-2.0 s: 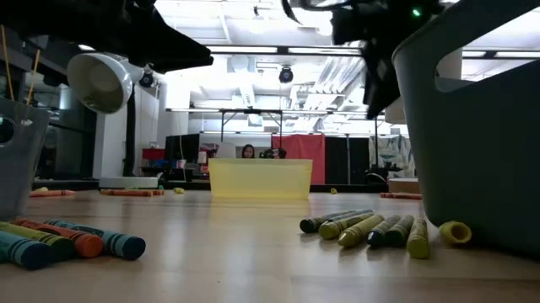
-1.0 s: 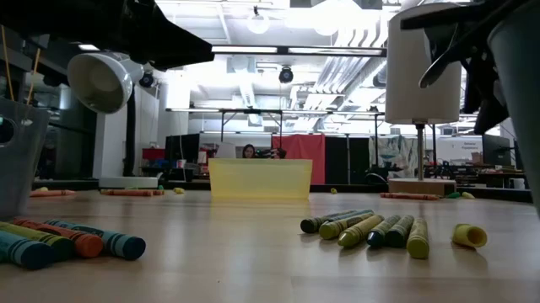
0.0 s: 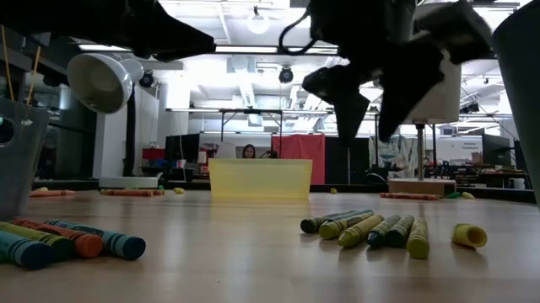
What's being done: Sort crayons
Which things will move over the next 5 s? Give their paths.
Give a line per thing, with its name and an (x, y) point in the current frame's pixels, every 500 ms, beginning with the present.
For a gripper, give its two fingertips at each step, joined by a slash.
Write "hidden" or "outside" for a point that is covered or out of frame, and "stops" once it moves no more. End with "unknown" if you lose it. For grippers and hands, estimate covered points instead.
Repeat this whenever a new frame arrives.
gray plastic basket: (535, 111) (535, 111) (535, 111) (535, 111) (535, 111) (536, 110) (538, 103) stops
blue crayon: (347, 218) (347, 218) (347, 218) (351, 219) (338, 220) (335, 221) (335, 221) (335, 221) (335, 189) (335, 150) (292, 112)
olive green crayon: (327, 221) (327, 221) (327, 221) (325, 221) (312, 219) (309, 219) (310, 219) (292, 217) (270, 215) (248, 213) (211, 209)
yellow crayon: (346, 225) (346, 225) (346, 225) (361, 227) (373, 228) (375, 228) (358, 227) stops
yellow crayon: (361, 230) (361, 230) (361, 230) (375, 232) (386, 233) stops
dark green crayon: (383, 230) (383, 230) (383, 230) (392, 232) (404, 233) stops
dark green crayon: (400, 231) (400, 231) (400, 231) (411, 232) (422, 233) stops
yellow crayon: (418, 238) (418, 238) (418, 238) (433, 240) (444, 241) stops
robot's left gripper: (216, 47)/(214, 42) (217, 47)/(214, 42) (216, 48)/(214, 44) (216, 49)/(214, 44) (215, 52)/(215, 49) (215, 56)/(214, 53) (215, 56)/(214, 53) (215, 56)/(214, 53) (214, 54)/(214, 52) (182, 17)/(179, 8) (182, 25)/(180, 15)
robot's right gripper: (384, 148)/(348, 151) (386, 212)/(358, 209) (382, 221)/(362, 219) (368, 220)/(367, 220) (367, 212)/(365, 211) (360, 187)/(331, 183) (358, 219)/(325, 210) (354, 218)/(334, 213) (336, 227)/(332, 226) (327, 145)/(327, 145) (271, 44)/(271, 44)

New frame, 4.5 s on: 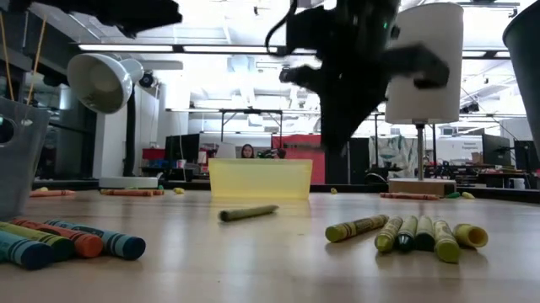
blue crayon: (335, 150) (292, 112) (250, 73) (216, 42) (214, 36) (214, 35) (214, 35) (207, 49) (186, 44) (177, 36) hidden
olive green crayon: (248, 213) (211, 209) (173, 205) (141, 201) (133, 199) stops
robot's left gripper: (182, 17)/(179, 8) (182, 25)/(180, 15) (208, 40)/(205, 30) (214, 42)/(213, 32) (217, 35)/(215, 23) (228, 31)/(227, 21) (228, 31)/(228, 30) (218, 45)/(218, 45) (199, 39)/(199, 38) (191, 30)/(191, 29) outside
robot's right gripper: (327, 145)/(327, 145) (271, 44)/(271, 44) (224, 58)/(224, 58) (214, 54)/(214, 54) (214, 52)/(214, 52) (213, 51)/(213, 51) (213, 51)/(214, 52) (228, 66)/(241, 66) (241, 68)/(256, 64) (272, 73)/(281, 71) (280, 88)/(288, 85)

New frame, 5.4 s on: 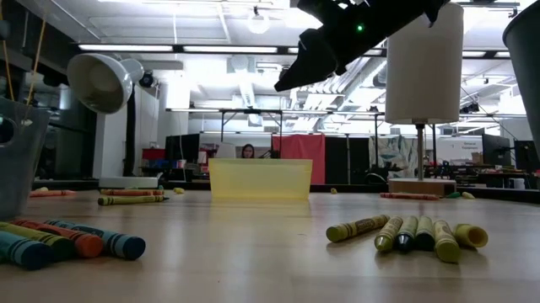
teal crayon: (96, 238) (96, 238) (96, 238) (96, 238) (96, 238) (96, 238) (96, 238) (96, 238) (96, 238) (96, 238) (109, 236)
robot's left gripper: outside outside outside outside (146, 10)/(137, 0) (196, 65)/(193, 56) (200, 64)/(198, 56) (195, 46)/(194, 35) (184, 37)/(179, 22) (175, 25)/(169, 10) (169, 9)/outside
robot's right gripper: (277, 88)/(284, 86) (276, 88)/(284, 86) (275, 88)/(282, 86) (275, 88)/(282, 86) (275, 87)/(282, 86) (270, 84)/(276, 86) (266, 77)/(274, 85) (243, 27)/(251, 67) (88, 98)/(153, 132) (97, 183)/(162, 187) (94, 240)/(161, 220)

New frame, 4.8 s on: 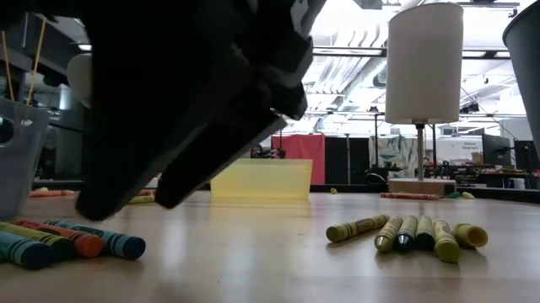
teal crayon: (96, 238) (127, 232) (158, 226) (218, 151) (268, 108) (280, 102) (270, 70) (255, 29) (245, 3) (237, 3) (233, 3)
robot's left gripper: (172, 11)/outside (168, 11)/outside (164, 1)/outside outside outside (144, 1)/outside (169, 56)/(165, 47) (214, 30)/(208, 18) (237, 19)/(234, 7) (250, 16)/(248, 4) (245, 9)/outside
robot's right gripper: (104, 212)/(166, 201) (117, 264)/(171, 241) (193, 250)/(195, 249) (279, 128)/(279, 128) (314, 91)/(314, 91) (307, 117)/(307, 117) (291, 84)/(291, 84) (258, 35)/(258, 35) (255, 25)/(256, 25) (240, 27)/(240, 27) (241, 28)/(241, 28)

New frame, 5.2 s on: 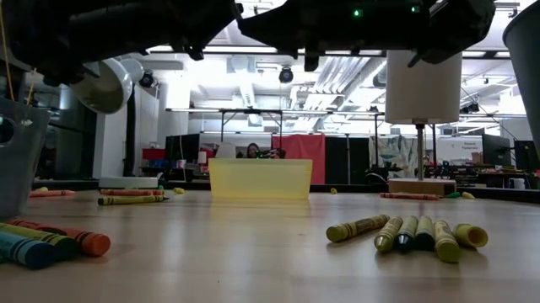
teal crayon: (233, 3) (233, 16) (234, 29) hidden hidden hidden hidden hidden hidden hidden hidden
robot's left gripper: (244, 7)/outside (243, 2)/outside (245, 27)/(245, 27) (186, 35)/(185, 34) outside outside outside (27, 36)/outside (195, 51)/(187, 44) (197, 64)/(193, 57) (197, 67)/(192, 60)
robot's right gripper: (241, 28)/(241, 28) (241, 29)/(241, 29) (250, 32)/(258, 40) (279, 33)/(291, 37) (273, 40)/(285, 44) (271, 31)/(282, 37) (271, 34)/(282, 39) (268, 28)/(278, 36) (270, 44)/(278, 49) (274, 54)/(283, 58) (382, 156)/(399, 151)

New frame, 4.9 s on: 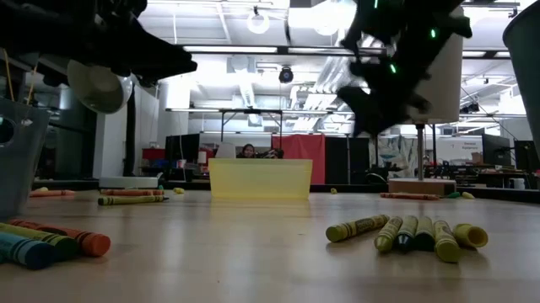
red-orange crayon: (410, 196) (410, 196) (410, 196) (410, 196) (402, 197) (393, 198) stops
dark blue crayon: hidden hidden hidden hidden hidden (410, 196) (408, 196) (407, 197) (407, 197) (364, 152) (310, 97)
robot's left gripper: (197, 66)/(192, 60) (195, 72)/(190, 66) (195, 75)/(189, 69) (195, 73)/(190, 68) (195, 73)/(190, 68) (195, 73)/(190, 68) (195, 73)/(190, 69) (195, 73)/(190, 69) (191, 70)/(185, 64) (174, 43)/(167, 34) (193, 54)/(190, 46)
robot's right gripper: (358, 146)/(375, 144) (414, 175)/(427, 169) (424, 185)/(424, 185) (419, 192)/(419, 192) (419, 184)/(419, 184) (423, 193)/(426, 190) (420, 198)/(426, 193) (419, 201)/(424, 198) (424, 201)/(425, 201) (410, 155)/(410, 155) (316, 88)/(316, 88)

